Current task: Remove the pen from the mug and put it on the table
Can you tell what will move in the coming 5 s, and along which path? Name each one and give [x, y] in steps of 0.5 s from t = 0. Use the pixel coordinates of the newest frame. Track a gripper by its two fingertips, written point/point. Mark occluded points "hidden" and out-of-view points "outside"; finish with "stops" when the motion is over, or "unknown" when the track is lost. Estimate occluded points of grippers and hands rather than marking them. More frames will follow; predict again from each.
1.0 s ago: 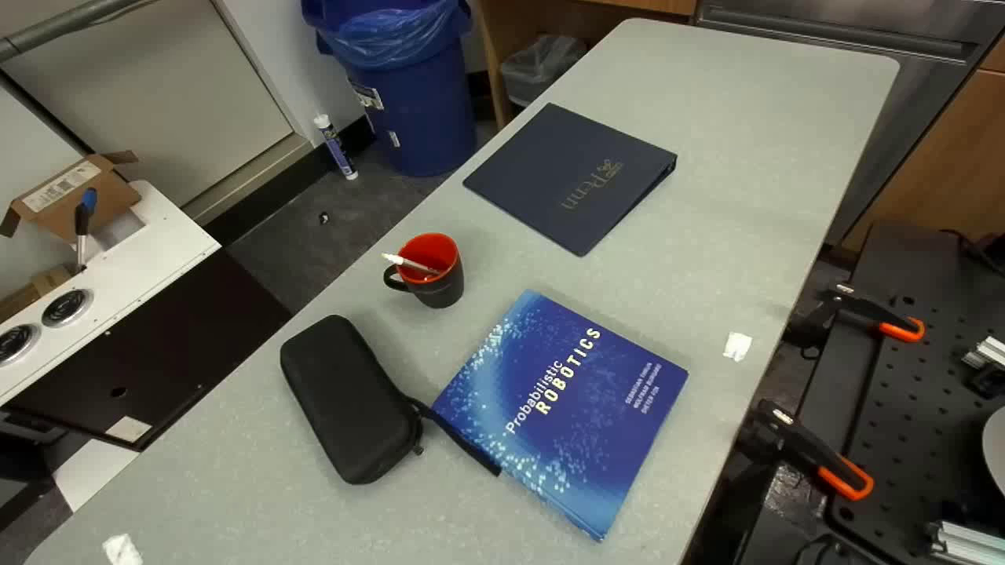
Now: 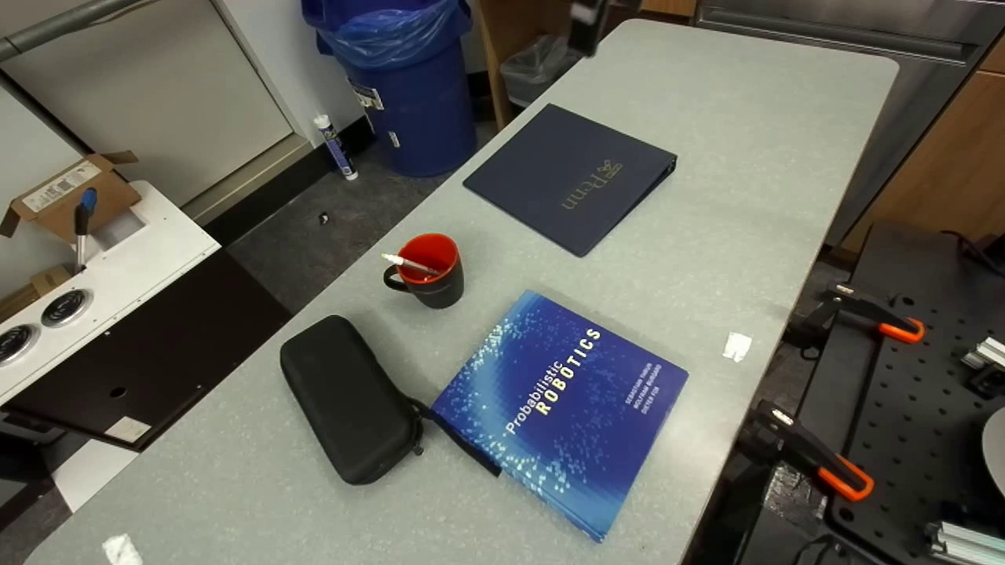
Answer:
gripper: [626, 2]/[582, 45] [512, 61]/[462, 105] [506, 67]/[457, 111] [440, 116]/[395, 164] [390, 164]/[351, 212] [387, 173]/[349, 221] [391, 197]/[356, 246] [401, 223]/[374, 275] [398, 234]/[377, 275] [390, 249]/[384, 261] [383, 237]/[381, 240]

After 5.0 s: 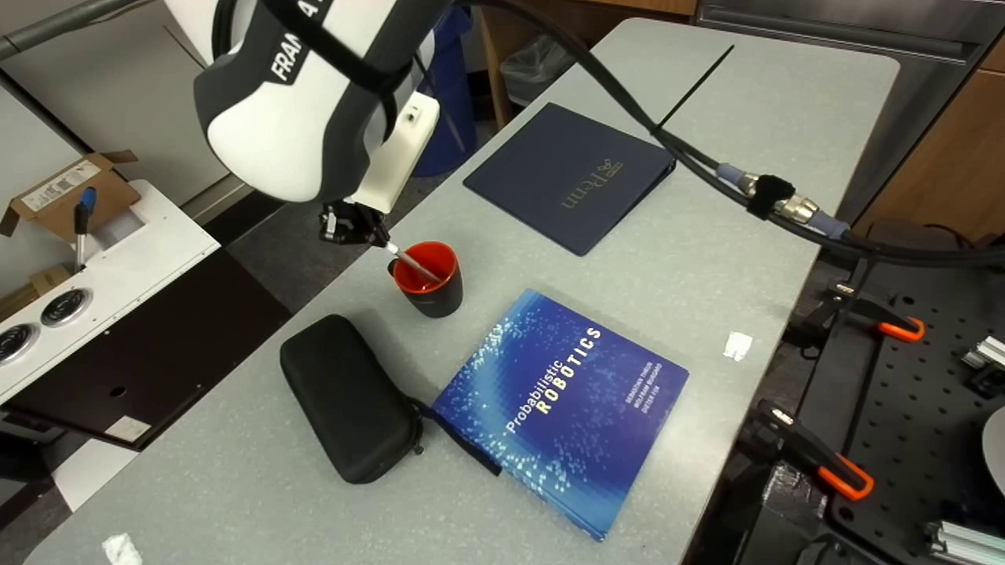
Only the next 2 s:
silver and white pen: [413, 262] [417, 210] [499, 248] [513, 263] [515, 257]
gripper: [383, 237]/[381, 240] [382, 164]/[380, 168] [467, 217]/[465, 220] [479, 240]/[477, 243] [481, 206]/[463, 229]

